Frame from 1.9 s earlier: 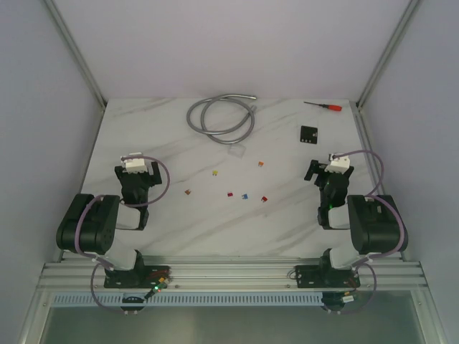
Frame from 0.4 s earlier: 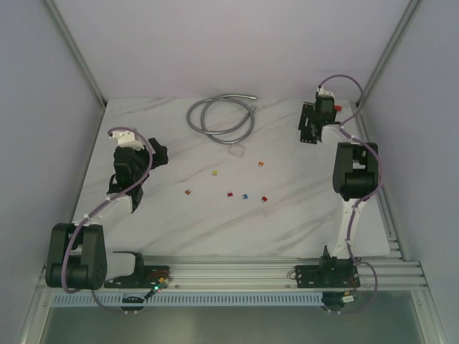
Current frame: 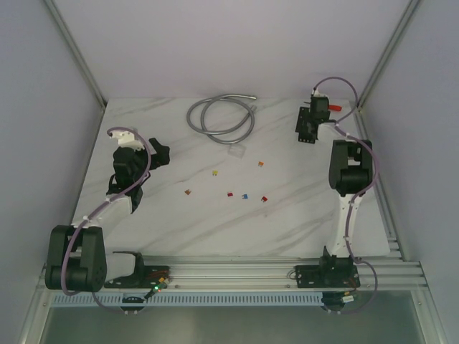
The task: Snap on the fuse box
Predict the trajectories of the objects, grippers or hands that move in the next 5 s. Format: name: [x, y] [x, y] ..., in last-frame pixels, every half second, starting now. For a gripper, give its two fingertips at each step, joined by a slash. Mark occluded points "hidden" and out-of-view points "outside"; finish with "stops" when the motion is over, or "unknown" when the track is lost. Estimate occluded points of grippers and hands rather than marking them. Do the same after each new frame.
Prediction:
black fuse box: [308, 134] [303, 133] [298, 152] [278, 168] [258, 184] [239, 200] [244, 207] [247, 210] stops
blue blade fuse: [245, 196] [245, 196] [245, 196] [238, 198] [232, 200] [226, 202] stops
left gripper: [153, 138]/[169, 148] [153, 138]/[171, 148] [153, 138]/[176, 147] [157, 145]/[181, 156] [160, 152]/[187, 164] [164, 160]/[193, 173] [167, 163]/[196, 177] [170, 164]/[198, 179] [171, 165]/[199, 179] [172, 165]/[200, 180] [175, 166]/[203, 182]
right gripper: [296, 131]/[315, 135] [290, 133]/[310, 138] [285, 152]/[306, 155] [266, 169]/[286, 170] [247, 185]/[267, 186] [227, 201]/[247, 202] [233, 207]/[253, 208] [236, 210]/[257, 211] [245, 205]/[267, 208] [256, 202]/[277, 205] [260, 204]/[278, 205]

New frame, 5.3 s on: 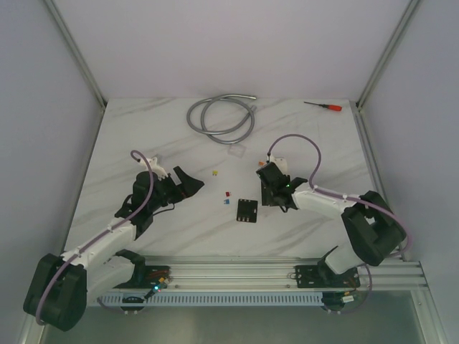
red blade fuse: hidden hidden [268, 204] [268, 204] [268, 204] hidden hidden hidden hidden [246, 181] [244, 181]
left gripper: [177, 166]/[204, 183] [178, 166]/[205, 184] [179, 166]/[206, 184] [180, 167]/[207, 184] [182, 167]/[208, 185] [186, 168]/[213, 185] [195, 169]/[222, 186] [211, 171]/[238, 187] [219, 172]/[244, 187] [227, 173]/[249, 186] [226, 172]/[248, 183]
right gripper: [263, 205]/[278, 205] [263, 204]/[276, 204] [263, 203]/[274, 203] [263, 203]/[273, 203] [264, 203]/[272, 203] [263, 202]/[270, 202] [262, 199]/[268, 200] [256, 188]/[260, 190] [250, 182]/[253, 185] [244, 177]/[246, 181] [241, 175]/[244, 180]

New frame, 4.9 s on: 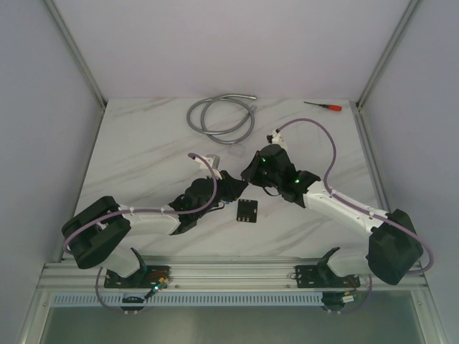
red blade fuse: [243, 180] [246, 187] [250, 195] [260, 196] [267, 196] [267, 196] hidden hidden [267, 196] [267, 196] hidden
left gripper: [225, 171]/[248, 183] [233, 176]/[246, 183] [242, 181]/[245, 183] [221, 173]/[233, 184] [207, 168]/[225, 184] [203, 166]/[222, 184] [202, 166]/[221, 184] [202, 166]/[221, 184] [203, 167]/[222, 185] [204, 167]/[225, 186] [212, 171]/[238, 188]
right gripper: [241, 176]/[244, 180] [240, 175]/[245, 182] [239, 174]/[247, 183] [251, 184]/[261, 189] [260, 192]/[271, 192] [263, 195]/[272, 193] [264, 199]/[272, 194] [264, 198]/[271, 195] [264, 197]/[269, 195] [265, 197]/[269, 195] [253, 171]/[256, 176]

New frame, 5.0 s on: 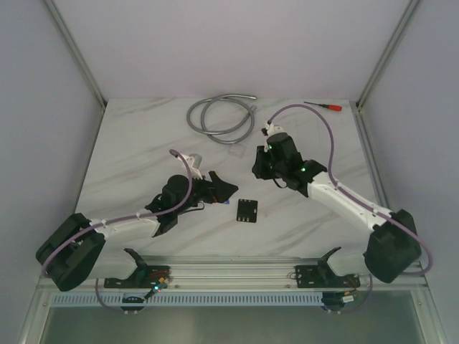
red blade fuse: hidden hidden hidden hidden hidden [236, 173] [239, 183] [242, 186] [244, 186] [245, 187] [248, 182]
left gripper: [212, 171]/[238, 188] [234, 176]/[244, 182] [237, 174]/[241, 177] [237, 173]/[240, 176] [237, 173]/[240, 176] [235, 171]/[237, 174] [239, 181]/[239, 185] [241, 184]/[241, 188] [243, 185]/[243, 188] [244, 185]/[244, 189] [239, 185]/[241, 190]
right gripper: [252, 170]/[255, 175] [239, 172]/[242, 176] [237, 171]/[240, 174] [236, 171]/[239, 175] [235, 171]/[242, 180] [244, 169]/[255, 179] [248, 172]/[247, 182] [247, 177]/[246, 186] [246, 181]/[245, 188] [245, 184]/[245, 188] [248, 181]/[248, 184]

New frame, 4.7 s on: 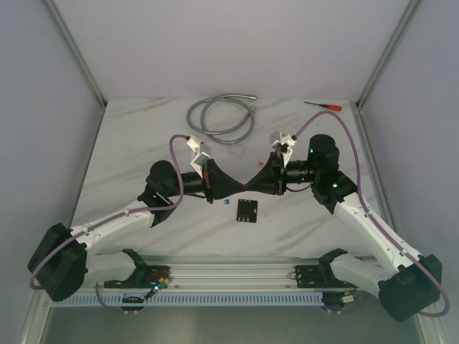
red blade fuse: [245, 187] [250, 179] [257, 180] [261, 182] [260, 184] hidden hidden hidden hidden hidden hidden
left gripper: [245, 185]/[245, 189] [235, 186]/[239, 191] [232, 199]/[237, 205] [233, 208]/[239, 214] [240, 205]/[245, 214] [221, 179]/[237, 200] [210, 170]/[229, 193] [206, 171]/[226, 193] [204, 172]/[224, 194] stops
right gripper: [245, 185]/[245, 188] [251, 177]/[251, 181] [257, 179]/[257, 182] [261, 180]/[261, 184] [260, 182]/[260, 186] [257, 192]/[259, 196] [258, 201]/[261, 203] [257, 204]/[260, 206] [256, 206]/[259, 207] [255, 208]/[258, 209] [255, 210]/[258, 210]

